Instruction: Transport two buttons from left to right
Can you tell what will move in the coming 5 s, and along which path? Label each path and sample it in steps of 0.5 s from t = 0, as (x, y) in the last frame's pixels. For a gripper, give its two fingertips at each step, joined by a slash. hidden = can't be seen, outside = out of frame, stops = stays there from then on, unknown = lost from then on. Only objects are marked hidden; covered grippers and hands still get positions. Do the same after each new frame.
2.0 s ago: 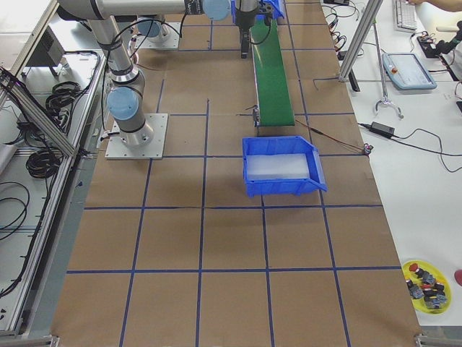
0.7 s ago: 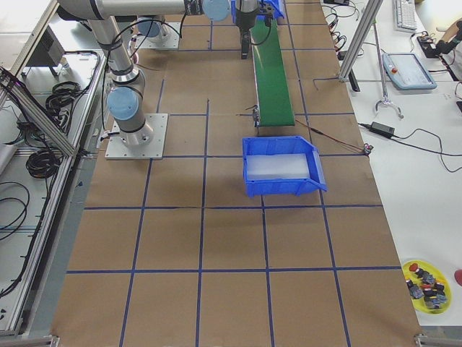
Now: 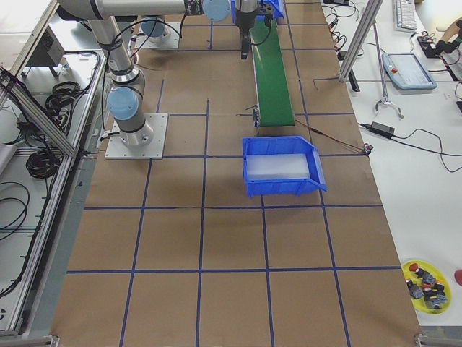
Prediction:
robot's left gripper: outside outside outside outside outside/(246, 4) (246, 3)/(246, 10) (246, 5)/(246, 13) (245, 8)/(245, 12) (246, 3)/(246, 6) outside outside

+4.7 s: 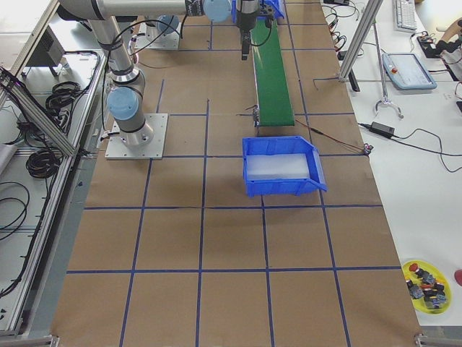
yellow-capped push button: hidden hidden hidden hidden (266, 25) (266, 28) (266, 30) (266, 33) (266, 35) (267, 37) (267, 40)
robot's left gripper: outside outside (267, 3)/(267, 6) (270, 20)/(270, 24) (267, 25)/(268, 29) (265, 26)/(266, 30) (268, 18)/(270, 25) outside/(272, 8) outside outside outside

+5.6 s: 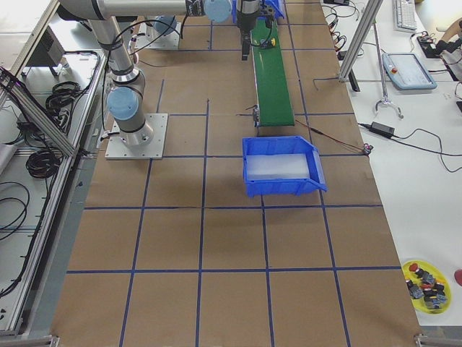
yellow-capped push button: (268, 43) (268, 46) (268, 49) (268, 51) (269, 53) (270, 56) (270, 59) (270, 62) (271, 65) (271, 68) (272, 72)
robot's left gripper: outside outside/(260, 6) (258, 3)/(259, 10) (259, 4)/(259, 12) (259, 8)/(259, 11) (261, 1)/(262, 4) outside outside outside (269, 9)/(269, 13) (266, 15)/(266, 19)
robot's right gripper: (244, 46)/(244, 60) (244, 46)/(244, 60) (244, 46)/(244, 60) (244, 46)/(244, 61) (244, 47)/(244, 61) (244, 46)/(244, 61) (244, 47)/(244, 61) (244, 47)/(245, 62) (247, 51)/(247, 65) (254, 55)/(255, 69) (262, 60)/(263, 74)

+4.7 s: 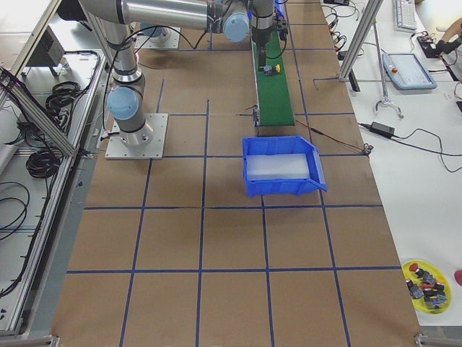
yellow-capped push button: (271, 70) (272, 73) (273, 76) (273, 79) (274, 82) (274, 85) (275, 88) (275, 92) (276, 95) (284, 107) (292, 118)
robot's left gripper: (268, 12)/(267, 16) (265, 18)/(264, 22) (264, 23)/(263, 26) (265, 20)/(264, 25) (269, 2)/(268, 11) outside outside stops
robot's right gripper: (259, 57)/(260, 71) (261, 63)/(262, 77) (265, 65)/(267, 79) (267, 66)/(269, 80) (273, 69)/(275, 83) (279, 77)/(280, 91) (275, 83)/(275, 97) (274, 86)/(273, 100) (272, 92)/(273, 102) (280, 92)/(281, 99) (290, 106)/(291, 114)

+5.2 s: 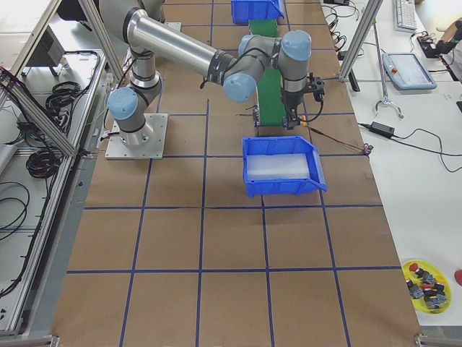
yellow-capped push button: (295, 122) (284, 140) (273, 158) (269, 165) (267, 168) (265, 170) stops
red-capped push button: hidden hidden (268, 51) (268, 52) (268, 55) (269, 57) (269, 60) (269, 63) (270, 66) (271, 68) (271, 71)
robot's right gripper: (289, 120)/(291, 128) (278, 150)/(279, 158) (270, 159)/(271, 167) (261, 167)/(261, 175) (261, 166)/(261, 175) (264, 158)/(266, 177) (275, 140)/(278, 159) (283, 101)/(285, 117) (278, 65)/(279, 79) (274, 59)/(275, 73) (275, 66)/(275, 80)

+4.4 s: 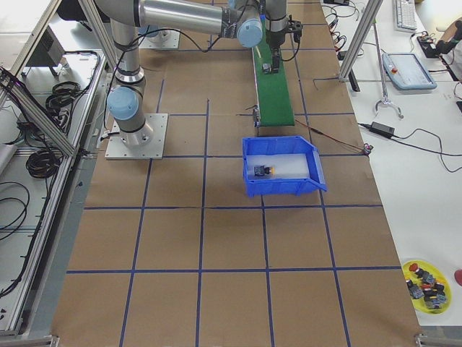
red-capped push button: (271, 68) (271, 71) (271, 74) (272, 78) (273, 81) (273, 84) (274, 87) (275, 90) (277, 91) (280, 91) (295, 101)
robot's right gripper: (275, 59)/(275, 73) (274, 65)/(275, 79) (279, 72)/(279, 86) (281, 74)/(281, 89) (280, 76)/(280, 90) (277, 77)/(277, 92) (274, 80)/(273, 94) (270, 84)/(270, 97) (270, 89)/(270, 98) (277, 90)/(278, 96) (293, 97)/(294, 103)

